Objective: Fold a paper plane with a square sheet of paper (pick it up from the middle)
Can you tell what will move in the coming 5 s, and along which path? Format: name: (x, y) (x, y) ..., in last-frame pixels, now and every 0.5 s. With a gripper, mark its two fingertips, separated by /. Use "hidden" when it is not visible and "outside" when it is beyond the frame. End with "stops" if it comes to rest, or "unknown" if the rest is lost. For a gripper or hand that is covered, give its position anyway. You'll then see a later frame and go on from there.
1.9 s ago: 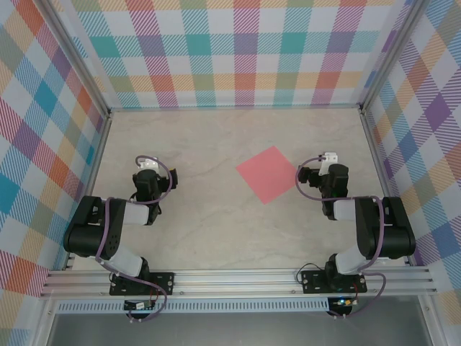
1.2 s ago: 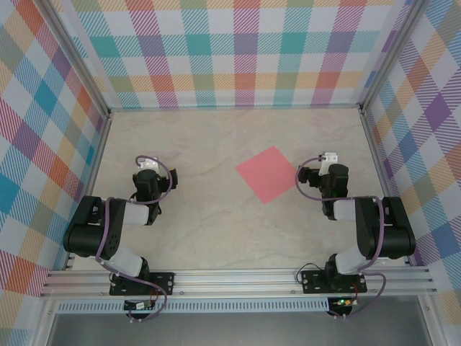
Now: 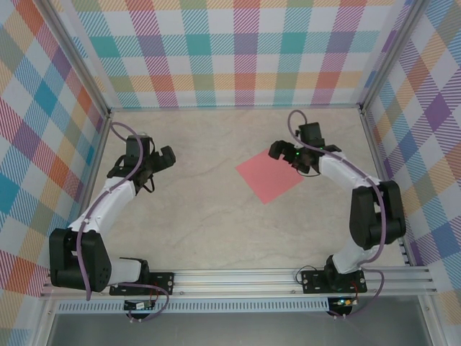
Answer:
pink square paper sheet: (269, 174) (269, 174) (273, 180) (276, 200) (277, 204) (277, 204) (277, 204) (277, 204) (268, 202) (257, 199) (253, 197)
robot's left gripper: (143, 163)/(167, 154) (150, 170)/(173, 161) (151, 172)/(174, 162) (154, 174)/(176, 163) (160, 176)/(181, 165) (162, 178)/(184, 167) (162, 179)/(184, 169) (162, 179)/(184, 169) (171, 184)/(191, 173) (197, 193)/(213, 181) (205, 198)/(221, 187)
robot's right gripper: (273, 153)/(294, 162) (251, 156)/(271, 165) (258, 164)/(279, 173) (264, 197)/(288, 203) (263, 197)/(287, 200) (263, 202)/(287, 202) (263, 202)/(287, 203) (265, 202)/(286, 203) (263, 195)/(269, 197) (240, 189)/(246, 193) (251, 192)/(267, 196)

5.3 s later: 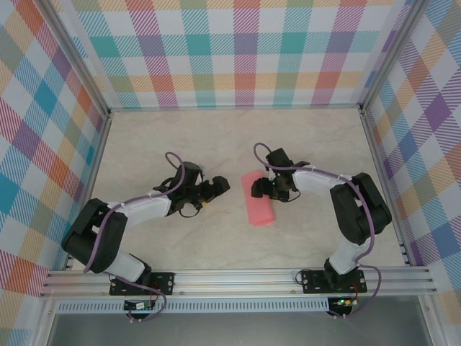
robot's left gripper: (212, 198)/(228, 188) (232, 193)/(243, 187) (242, 191)/(245, 189) (248, 190)/(248, 190) (249, 192)/(249, 192) (248, 192)/(248, 192) (248, 190)/(248, 190) (248, 187)/(248, 187) (243, 180)/(243, 180) (244, 181)/(244, 181) (245, 185)/(245, 185)

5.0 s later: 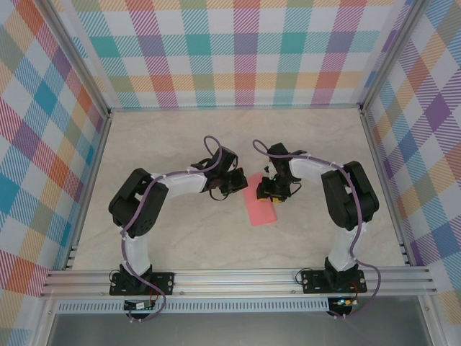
robot's left gripper: (245, 185)/(245, 185) (247, 186)/(247, 186) (247, 189)/(247, 189) (248, 192)/(248, 192) (248, 194)/(248, 194) stops
robot's right gripper: (260, 202)/(270, 203) (260, 202)/(270, 203) (260, 202)/(270, 204) (260, 202)/(270, 204) (260, 202)/(270, 204) (259, 191)/(274, 193) (253, 188)/(253, 188) (255, 189)/(255, 189) (259, 191)/(259, 191) (276, 192)/(276, 192) (255, 186)/(255, 186)

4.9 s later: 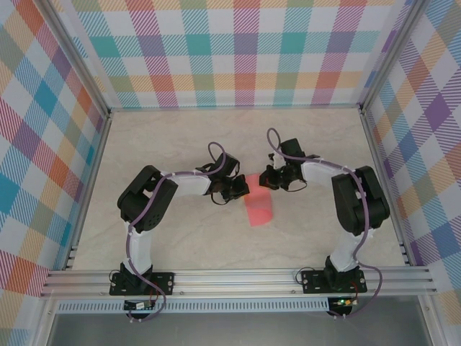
robot's right gripper: (260, 184)/(260, 184) (256, 189)/(256, 189) (274, 182)/(274, 182) (258, 182)/(258, 182) (272, 174)/(272, 174) (258, 177)/(258, 177) (268, 172)/(268, 172) (265, 180)/(265, 180) (260, 198)/(260, 198) (264, 206)/(264, 206) (276, 216)/(276, 216)

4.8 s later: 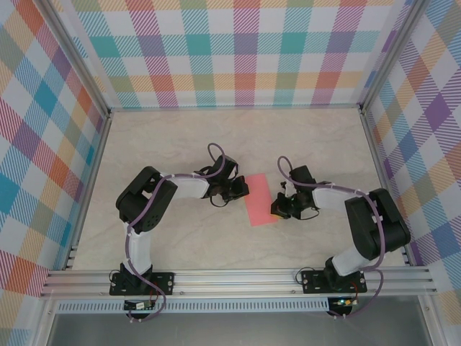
pink square paper sheet: (259, 199) (259, 199) (259, 199) (250, 201) (242, 206) (239, 208) stops
robot's left gripper: (246, 198)/(246, 198) (246, 197)/(246, 197) (246, 197)/(246, 197) (234, 196)/(234, 196) (228, 200)/(228, 200) (238, 193)/(238, 193) (243, 194)/(243, 194) (248, 193)/(248, 193) stops
robot's right gripper: (272, 214)/(272, 214) (283, 220)/(283, 220) (264, 196)/(264, 196) (257, 197)/(257, 197) (246, 197)/(246, 197) (247, 201)/(247, 201) (250, 204)/(250, 204) stops

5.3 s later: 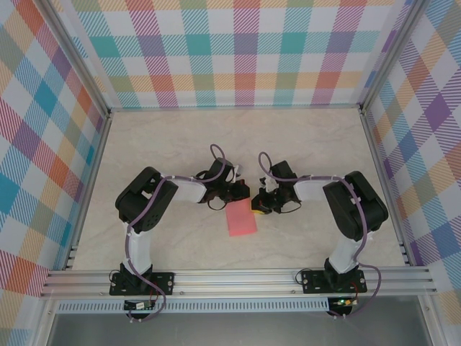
robot's left gripper: (249, 196)/(249, 196) (249, 195)/(249, 195) (249, 195)/(249, 195) (249, 195)/(249, 195) (249, 195)/(249, 195) (249, 195)/(249, 195) (249, 195)/(249, 195) (243, 190)/(247, 190) (211, 191)/(219, 188) (226, 195)/(228, 194) (236, 199)/(236, 199)
robot's right gripper: (250, 210)/(250, 210) (253, 216)/(253, 216) (251, 218)/(251, 218) (252, 222)/(252, 222) (258, 228)/(258, 228) (247, 214)/(247, 214) (253, 230)/(253, 230) (251, 209)/(251, 209) (238, 194)/(238, 194) (243, 191)/(243, 191) (246, 186)/(246, 186)

